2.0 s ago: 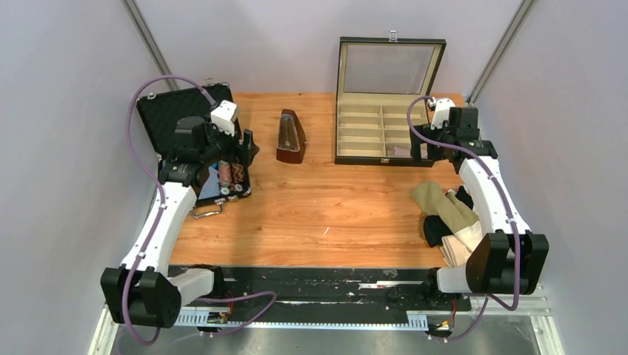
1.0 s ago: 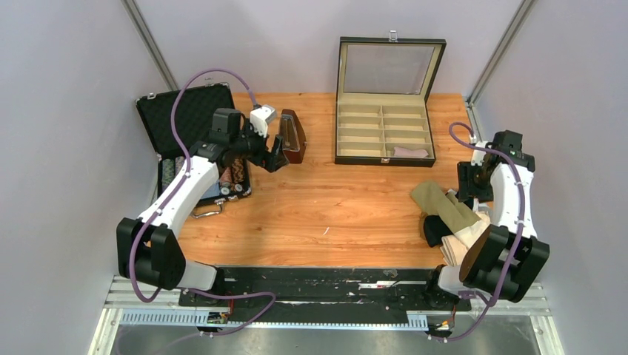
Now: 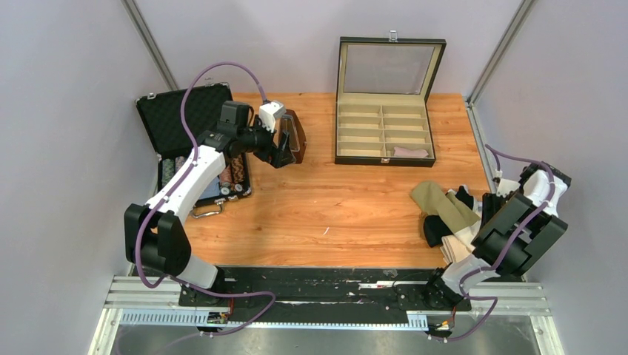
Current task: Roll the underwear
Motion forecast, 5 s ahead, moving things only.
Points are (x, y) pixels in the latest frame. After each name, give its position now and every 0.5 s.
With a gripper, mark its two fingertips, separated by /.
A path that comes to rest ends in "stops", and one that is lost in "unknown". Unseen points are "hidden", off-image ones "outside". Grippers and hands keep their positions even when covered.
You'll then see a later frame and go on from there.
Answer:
olive underwear with cream waistband: (452, 213) (452, 213) (450, 206) (355, 169) (349, 167) (345, 166) (342, 170) (340, 176) (339, 183) stops
robot's left gripper: (278, 148)/(295, 160) (279, 149)/(296, 160) (279, 149)/(296, 160) (266, 142)/(286, 155) (289, 152)/(303, 172) (339, 202)/(340, 214) (320, 171)/(326, 192) (317, 192)/(317, 194) (302, 178)/(302, 178) (315, 136)/(320, 152) (324, 204)/(319, 214)
robot's right gripper: (480, 235)/(496, 238) (486, 235)/(496, 237) (464, 195)/(465, 195) (371, 135)/(372, 135) (358, 137)/(358, 138) (363, 140)/(364, 140) (365, 144)/(365, 144) (369, 153)/(370, 154) (370, 169)/(371, 170) (381, 170)/(381, 171) (383, 173)/(384, 173)

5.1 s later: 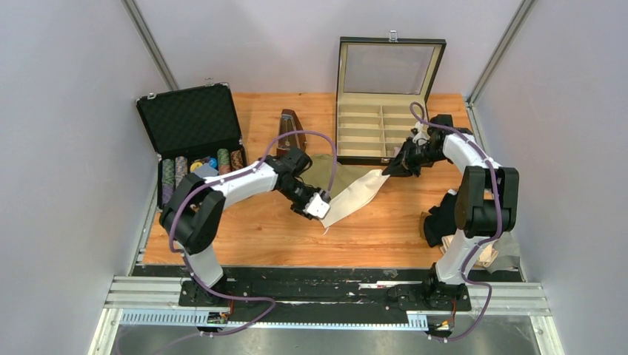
olive underwear with cream waistband: (337, 187) (337, 187) (337, 188) (339, 183) (351, 177) (341, 207) (331, 215) (331, 206) stops
robot's left gripper: (325, 210)/(319, 220) (326, 227)/(322, 231) (328, 225)/(326, 227) (324, 219)/(324, 219) (316, 167)/(316, 167) (297, 204)/(297, 204) (300, 173)/(300, 173) (285, 162)/(297, 170) (296, 211)/(296, 212) (292, 214)/(292, 214) (282, 192)/(286, 193)
robot's right gripper: (383, 174)/(384, 174) (383, 173)/(384, 173) (383, 178)/(383, 178) (388, 161)/(388, 162) (395, 156)/(395, 156) (386, 201)/(386, 201) (375, 169)/(378, 171) (379, 173)/(386, 175) (368, 193)/(369, 193) (368, 204)/(368, 204) (387, 221)/(387, 221)

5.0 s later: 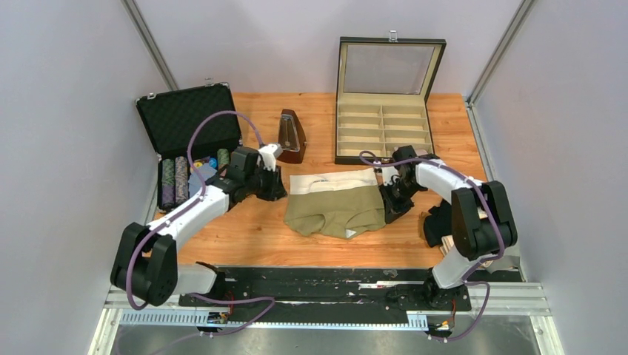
olive underwear with cream waistband: (336, 204) (336, 204) (336, 204) (336, 204) (336, 204) (336, 204) (336, 204) (332, 195) (329, 184) (330, 200) (331, 212)
robot's left gripper: (283, 192)/(286, 193) (273, 170)/(287, 171) (284, 176)/(294, 175) (294, 176)/(294, 176) (292, 175)/(292, 175) (292, 176)/(292, 176) (292, 176)/(292, 176) (292, 154)/(292, 154) (283, 160)/(283, 160) (286, 179)/(286, 179) (291, 175)/(291, 175)
robot's right gripper: (387, 222)/(387, 221) (384, 170)/(396, 169) (372, 153)/(387, 154) (369, 168)/(382, 171) (364, 175)/(377, 177) (367, 173)/(375, 174) (369, 172)/(370, 171) (370, 140)/(371, 140) (374, 163)/(374, 162) (377, 181)/(377, 181) (370, 175)/(370, 175)

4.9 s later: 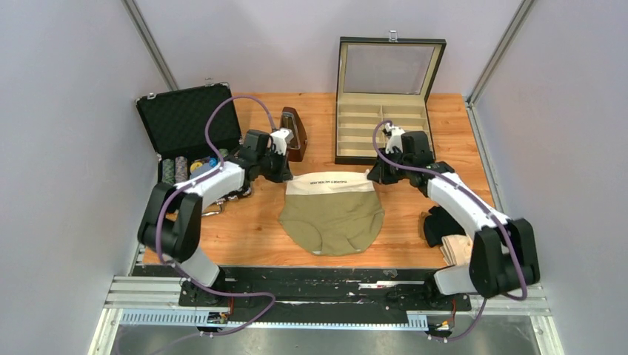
robot's left gripper: (292, 176)/(292, 176) (288, 163)/(292, 164) (281, 162)/(291, 163) (286, 167)/(290, 167) (290, 166)/(290, 166) (280, 172)/(280, 172) stops
robot's right gripper: (369, 176)/(369, 176) (369, 172)/(374, 172) (362, 169)/(366, 167) (351, 195)/(353, 192) (349, 196)/(351, 193) (297, 196)/(298, 191) (276, 221)/(275, 211) (270, 221)/(269, 211) stops

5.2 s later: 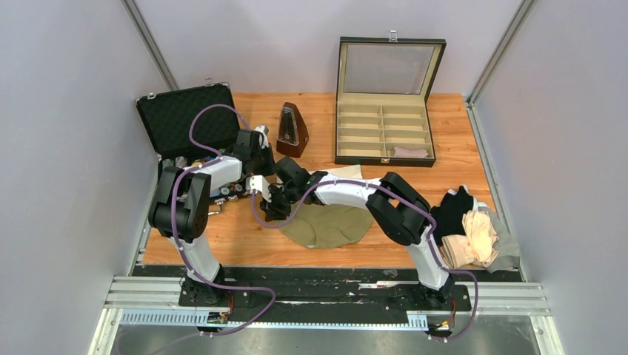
robot's left gripper: (278, 171)/(278, 171) (279, 171)/(279, 171) (279, 171)/(279, 171) (276, 161)/(276, 161) (283, 158)/(283, 158) (310, 147)/(310, 147) (333, 146)/(333, 146) (341, 150)/(341, 150) (347, 154)/(347, 154) (341, 144)/(353, 146) (317, 194)/(319, 197)
robot's right gripper: (267, 220)/(267, 213) (271, 222)/(271, 214) (271, 219)/(271, 218) (258, 211)/(258, 210) (271, 202)/(271, 201) (291, 191)/(292, 191) (316, 191)/(317, 190) (334, 197)/(334, 197) (348, 205)/(348, 204) (374, 193)/(382, 187) (361, 183)/(372, 181)

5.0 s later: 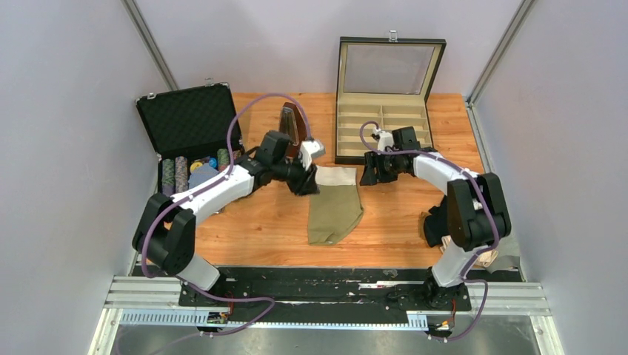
robot's left gripper: (318, 188)/(320, 192) (317, 227)/(317, 227) (324, 248)/(324, 248) (325, 249)/(325, 251) (326, 228)/(326, 229) (325, 242)/(325, 242) (328, 248)/(328, 249) (302, 189)/(308, 198) (299, 233)/(310, 235) (317, 242)/(317, 242) (294, 233)/(294, 233)
robot's right gripper: (361, 183)/(373, 181) (360, 179)/(363, 178) (352, 180)/(353, 179) (354, 176)/(355, 176) (353, 171)/(355, 170) (351, 172)/(353, 171) (350, 172)/(353, 170) (343, 161)/(347, 157) (342, 162)/(346, 159) (340, 161)/(344, 158) (350, 168)/(355, 163)

